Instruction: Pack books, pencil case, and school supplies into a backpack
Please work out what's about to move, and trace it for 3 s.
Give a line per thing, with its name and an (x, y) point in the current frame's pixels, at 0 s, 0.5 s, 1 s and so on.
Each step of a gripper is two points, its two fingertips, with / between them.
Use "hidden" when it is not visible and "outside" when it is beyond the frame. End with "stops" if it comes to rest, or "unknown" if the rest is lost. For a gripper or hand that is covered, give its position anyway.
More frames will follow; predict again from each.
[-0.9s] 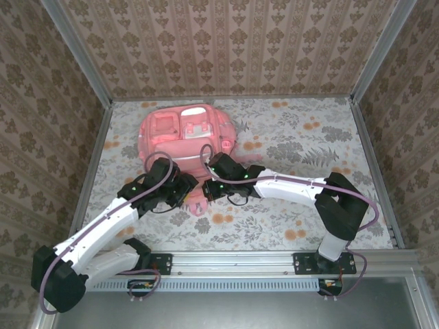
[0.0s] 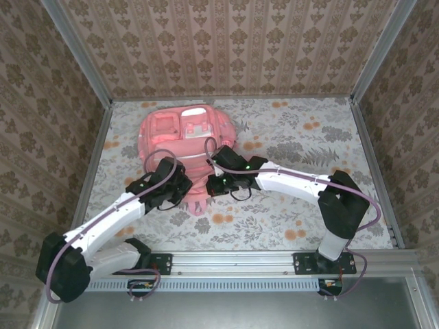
pink backpack: (188, 150) (187, 155) (187, 159) (187, 157) (193, 151) stops
robot's left gripper: (190, 181)/(190, 181) (180, 183)/(180, 183) (175, 188)/(175, 188) (177, 185)/(177, 185) (196, 176)/(209, 166) (124, 155)/(147, 142) (113, 166)/(137, 158)
robot's right gripper: (208, 188)/(208, 188) (226, 177)/(226, 177) (236, 163)/(236, 163) (237, 159)/(237, 159) (245, 138)/(257, 137) (277, 139)/(303, 139) (301, 158)/(326, 159)

